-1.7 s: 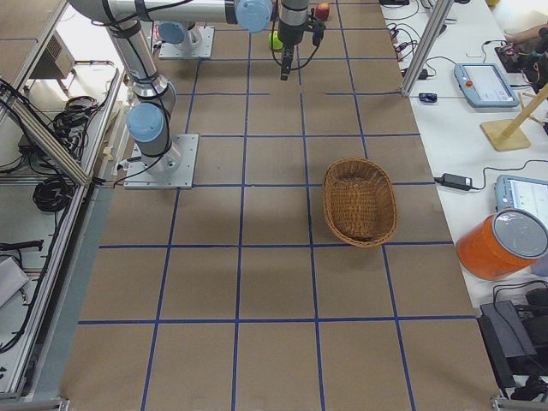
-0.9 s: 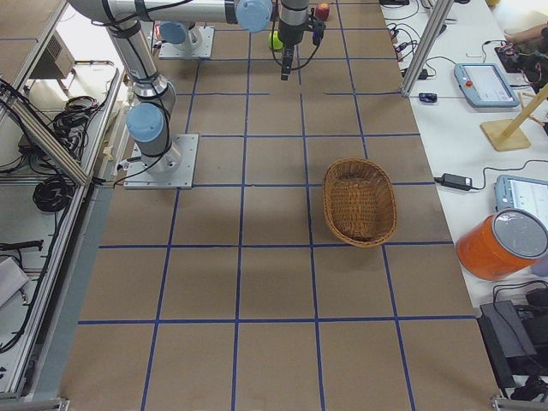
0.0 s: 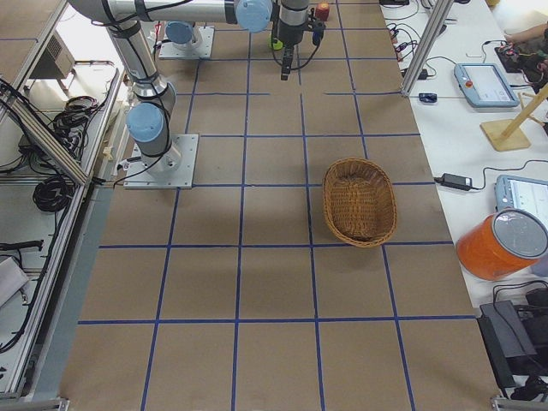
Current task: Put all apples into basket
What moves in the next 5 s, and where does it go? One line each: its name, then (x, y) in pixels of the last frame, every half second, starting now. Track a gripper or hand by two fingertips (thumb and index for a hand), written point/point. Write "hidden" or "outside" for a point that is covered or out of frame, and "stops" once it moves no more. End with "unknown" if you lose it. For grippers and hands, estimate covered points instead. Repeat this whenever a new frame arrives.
green apple: (277, 40) (277, 40) (278, 39) (279, 37) (283, 40) (290, 57) (297, 74) (302, 81) (308, 88) stops
robot's left gripper: (277, 30)/(276, 41) (276, 34)/(275, 45) (277, 35)/(276, 46) (279, 33)/(278, 43) (281, 32)/(283, 41) (285, 43)/(292, 52) (293, 70)/(304, 77) (297, 73)/(310, 81) (308, 42)/(317, 53) (302, 1)/(303, 14) outside
robot's right gripper: (286, 62)/(284, 80) (286, 62)/(284, 79) (287, 63)/(285, 81) (286, 63)/(284, 81) (284, 66)/(282, 83) (283, 68)/(281, 85) (284, 71)/(282, 88) (282, 81)/(281, 98) (281, 85)/(280, 102) (294, 72)/(291, 88) (304, 63)/(302, 78)

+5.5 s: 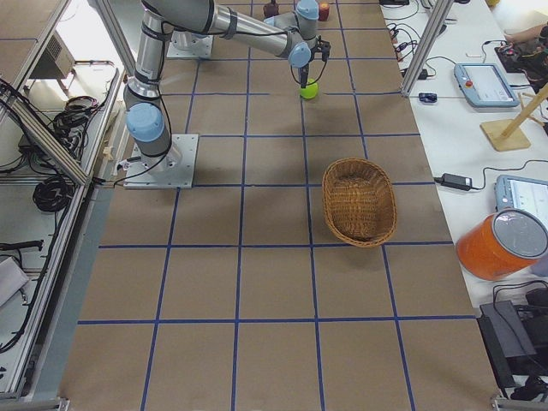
green apple: (308, 88) (308, 88) (310, 89) (316, 90) (326, 100) (345, 135) (352, 184) (351, 200) (350, 215) (349, 225) (349, 225)
dark purple-red apple: (271, 10) (271, 10) (272, 11) (278, 15) (283, 18) hidden (292, 81) (294, 82) stops
robot's left gripper: outside/(275, 3) (275, 6)/(273, 14) (276, 10)/(273, 17) (282, 12)/(281, 18) (286, 27)/(289, 35) (288, 64)/(296, 71) (291, 75)/(301, 83) (304, 47)/(314, 56) (314, 11)/(316, 21) outside/(317, 9) (324, 3)/(321, 12)
robot's right gripper: (304, 72)/(303, 86) (307, 79)/(306, 92) (310, 81)/(310, 94) (311, 84)/(310, 97) (330, 86)/(326, 99) (346, 126)/(344, 142) (353, 184)/(354, 202) (353, 213)/(355, 232) (352, 204)/(356, 226) (335, 119)/(342, 137) (314, 74)/(322, 91)

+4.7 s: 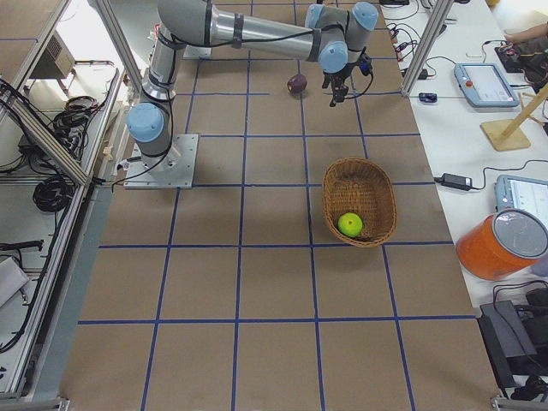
dark purple-red apple: (297, 83) (297, 83) (297, 83) (297, 83) (300, 84) (308, 87) (320, 100) (341, 141) (347, 165) (349, 187) (351, 203)
red and yellow apple: hidden hidden hidden (317, 11) (309, 9) hidden hidden (294, 72) (293, 76) (292, 80) (292, 84)
robot's left gripper: (323, 1)/(320, 10) (324, 5)/(321, 14) (324, 9)/(321, 17) (320, 8)/(318, 15) (307, 9)/(308, 16) (299, 20)/(303, 28) (298, 48)/(304, 56) (293, 74)/(301, 82) (293, 66)/(302, 76) (290, 20)/(295, 31) outside
robot's right gripper: (325, 91)/(332, 108) (305, 67)/(314, 82) (294, 69)/(303, 84) (291, 72)/(299, 87) (290, 76)/(298, 91) (295, 76)/(302, 88) (317, 93)/(322, 106) (340, 133)/(341, 148) (349, 174)/(352, 190) (348, 188)/(351, 204) (352, 192)/(354, 213)

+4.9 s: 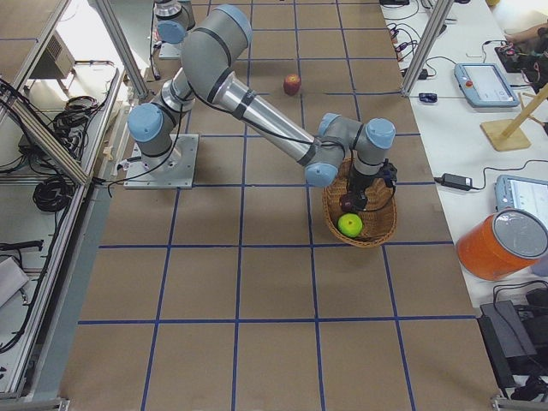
red and yellow apple: (292, 84) (292, 84) (292, 84) (292, 84) (292, 84) (292, 84) (292, 84) (294, 83) (300, 79) (312, 100) (327, 134)
human hand: outside outside (513, 23)/(507, 33) (515, 29)/(511, 38) (517, 33)/(514, 41) outside outside outside outside outside outside
robot's left gripper: outside/(283, 1) outside outside stops
robot's right gripper: (351, 192)/(354, 212) (352, 170)/(355, 191) (338, 116)/(342, 135) (317, 80)/(320, 97) (306, 70)/(306, 86) (298, 67)/(297, 83) (294, 73)/(292, 89) (294, 77)/(292, 92) (298, 76)/(297, 89) (324, 80)/(321, 94) (348, 111)/(346, 126)

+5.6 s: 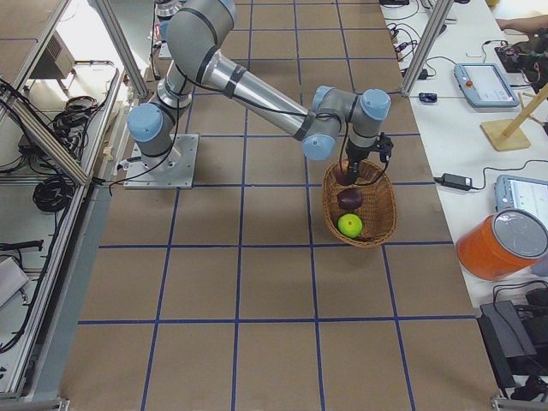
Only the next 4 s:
robot's right gripper: (349, 165)/(348, 182) (348, 169)/(347, 186) (349, 168)/(348, 185) (347, 152)/(346, 173) (317, 100)/(314, 122) (290, 64)/(288, 83) (288, 62)/(285, 80) (285, 61)/(283, 77) (281, 61)/(279, 77)

